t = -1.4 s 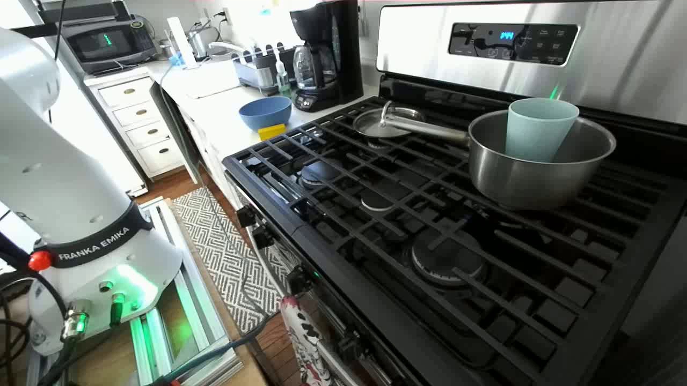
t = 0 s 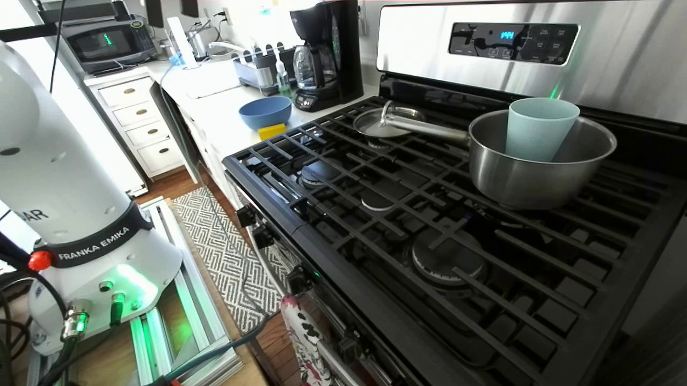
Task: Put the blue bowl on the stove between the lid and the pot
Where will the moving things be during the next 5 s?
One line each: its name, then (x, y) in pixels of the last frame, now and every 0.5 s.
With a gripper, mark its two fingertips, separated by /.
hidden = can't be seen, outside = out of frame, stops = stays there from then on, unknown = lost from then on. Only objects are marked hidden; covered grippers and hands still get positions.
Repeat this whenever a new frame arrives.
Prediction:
blue bowl: (265, 114) (265, 114) (265, 114) (265, 114) (265, 114) (265, 114) (265, 114) (264, 113) (260, 104) (279, 87) (300, 73)
gripper: (191, 14)/(161, 26) (183, 19)/(150, 32) (181, 73)/(147, 68) (233, 114)/(210, 105) (265, 120)/(249, 109) (275, 117)/(261, 104) (285, 116)/(271, 102) (279, 123)/(272, 117) (279, 117)/(278, 117) (294, 103)/(293, 102) (318, 87)/(317, 87)

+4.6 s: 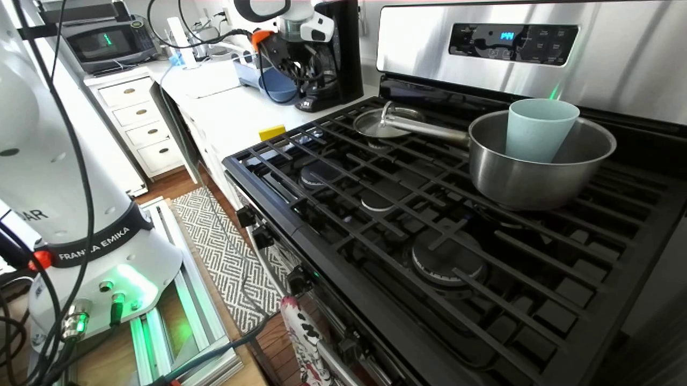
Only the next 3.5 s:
blue bowl: (283, 84) (306, 70) (362, 60) (429, 67) (435, 85) (449, 114) (460, 122) (463, 124)
gripper: (302, 98)/(301, 97) (317, 87)/(316, 87) (369, 80)/(368, 79) (432, 88)/(432, 87) (433, 104)/(433, 103) (440, 125)/(440, 124) (450, 128)/(454, 124) (458, 109)/(466, 96)

